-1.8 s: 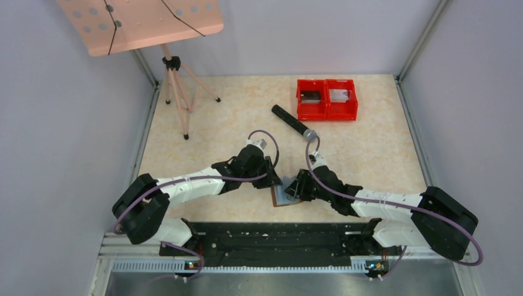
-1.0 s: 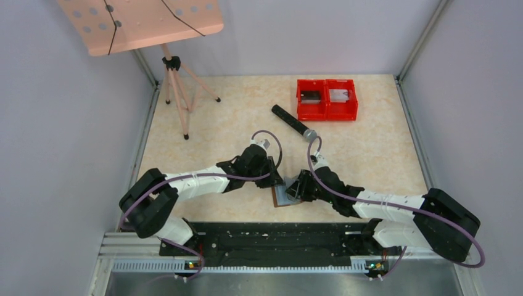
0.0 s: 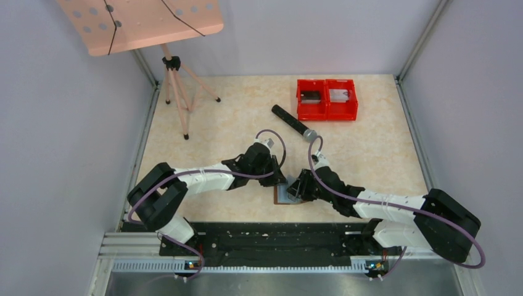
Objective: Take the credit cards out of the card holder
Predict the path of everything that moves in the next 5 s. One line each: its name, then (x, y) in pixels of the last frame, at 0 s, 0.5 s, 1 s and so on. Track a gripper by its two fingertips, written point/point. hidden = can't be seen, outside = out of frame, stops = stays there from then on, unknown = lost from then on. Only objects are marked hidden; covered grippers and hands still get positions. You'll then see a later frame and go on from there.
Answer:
brown card holder: (293, 191) (295, 191) (296, 191) (299, 191) stops
robot's left gripper: (285, 183)/(288, 182) (288, 183)/(288, 183) (288, 184)/(288, 184) (286, 185)/(286, 185) (286, 186)/(286, 186) (291, 180)/(294, 179) (292, 181)/(295, 180) stops
robot's right gripper: (287, 190)/(291, 190) (287, 191)/(294, 192) (290, 190)/(295, 191) (296, 188)/(301, 189) stops

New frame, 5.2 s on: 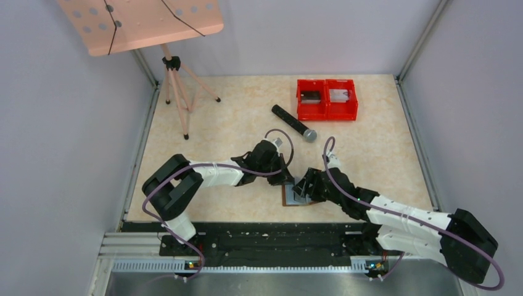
brown card holder: (302, 191) (299, 192) (296, 192) (290, 192) (285, 190) stops
black credit card: hidden (294, 191) (291, 192) (285, 192) (280, 191) (278, 191) stops
robot's left gripper: (295, 182)/(295, 182) (292, 183)/(292, 183) (288, 183)/(288, 183) (280, 183)/(280, 183) (278, 181)/(278, 181) (266, 183)/(270, 182) (276, 173)/(280, 172) (278, 180)/(282, 179) stops
robot's right gripper: (293, 187)/(305, 189) (296, 189)/(301, 190) (305, 187)/(311, 188) (306, 182)/(310, 183) (288, 182)/(289, 182) (299, 194)/(300, 194) (298, 193)/(300, 193) (299, 194)/(300, 194) (288, 182)/(289, 182) (294, 191)/(295, 191) (294, 190)/(295, 190)

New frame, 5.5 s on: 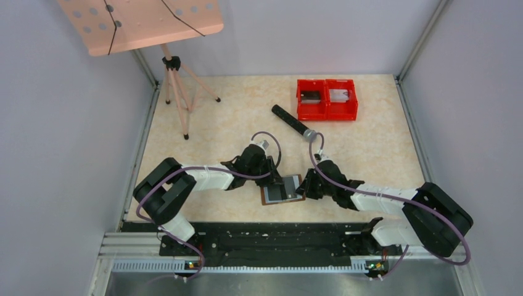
black credit card: (290, 188) (290, 187) (290, 187) (281, 186) (277, 182) (275, 178) (279, 175) (283, 181) (288, 174) (292, 166) (305, 137)
robot's left gripper: (279, 183)/(284, 182) (281, 183)/(285, 182) (285, 184)/(285, 184) (277, 182)/(277, 182) (269, 180)/(269, 180) (270, 174)/(270, 174) (275, 172)/(275, 172) (278, 179)/(278, 179) (280, 182)/(280, 182) (275, 176)/(278, 176) (247, 165)/(265, 166)
robot's right gripper: (296, 191)/(296, 191) (296, 191)/(296, 191) (296, 191)/(296, 191) (297, 190)/(297, 190) (294, 185)/(294, 185) (284, 169)/(288, 169) (283, 155)/(288, 153) (286, 169)/(288, 166) (286, 176)/(288, 173) (288, 171)/(288, 171) (321, 116)/(321, 116)

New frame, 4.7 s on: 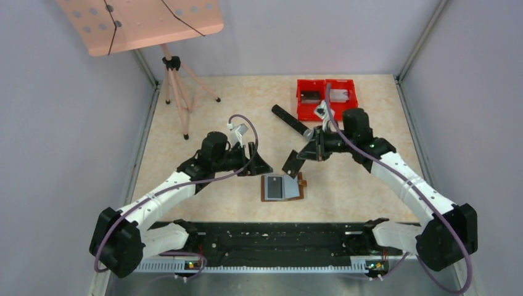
black credit card: (293, 164) (306, 128) (310, 105) (313, 87) (311, 90) (310, 93) stops
robot's left gripper: (262, 170)/(273, 169) (238, 168)/(259, 168) (226, 164)/(248, 167) (221, 162)/(244, 165) (220, 162)/(243, 165) (220, 162)/(243, 165) (220, 161)/(243, 165) (224, 165)/(246, 166) (234, 178)/(252, 176) (256, 183)/(258, 183) (267, 187)/(267, 187)
robot's right gripper: (297, 155)/(297, 155) (330, 100)/(330, 100) (321, 91)/(321, 91) (317, 81)/(317, 81) (313, 86)/(313, 86) (311, 83)/(313, 84) (315, 74)/(320, 77) (313, 83)/(318, 87) (285, 155)/(291, 156) (285, 177)/(288, 177) (283, 188)/(286, 189)

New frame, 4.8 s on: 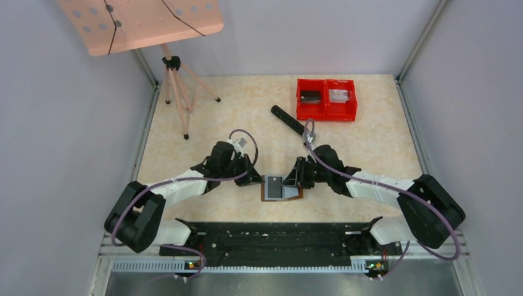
black credit card: (275, 187) (276, 187) (277, 187) (277, 187) (277, 187) (279, 187) (282, 187) (283, 187) (284, 188) (287, 188) (289, 188)
robot's left gripper: (264, 181)/(264, 181) (269, 188)/(269, 188) (270, 189)/(270, 189) (270, 190)/(270, 190) stops
robot's right gripper: (282, 183)/(285, 184) (283, 187)/(285, 188) (283, 187)/(286, 188) (283, 188)/(284, 188) (283, 188)/(283, 188) (285, 187)/(285, 187) (290, 188)/(290, 188) (289, 187)/(289, 187) (292, 187)/(292, 187) (293, 189)/(293, 189) (299, 187)/(299, 187)

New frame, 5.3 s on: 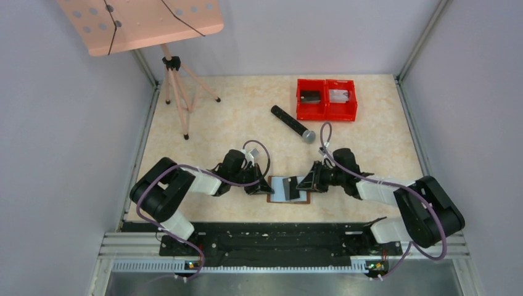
black credit card: (291, 188) (294, 189) (299, 185) (300, 179) (298, 178) (292, 185) (287, 189) (281, 173) (276, 159) stops
robot's left gripper: (273, 192)/(273, 192) (274, 192)/(274, 192) (274, 192)/(274, 192) (269, 195)/(272, 194) (271, 170)/(279, 170) (277, 182)/(281, 182) (281, 179)/(281, 179) (273, 167)/(273, 167) (266, 156)/(266, 156) (266, 157)/(266, 157) (260, 163)/(265, 158)
robot's right gripper: (297, 186)/(298, 187) (294, 188)/(296, 189) (296, 185)/(296, 185) (308, 169)/(308, 169) (301, 179)/(301, 179) (292, 187)/(292, 187) (288, 184)/(289, 183) (290, 172)/(295, 174) (289, 164)/(290, 165) (286, 164)/(286, 164) (286, 161)/(286, 161)

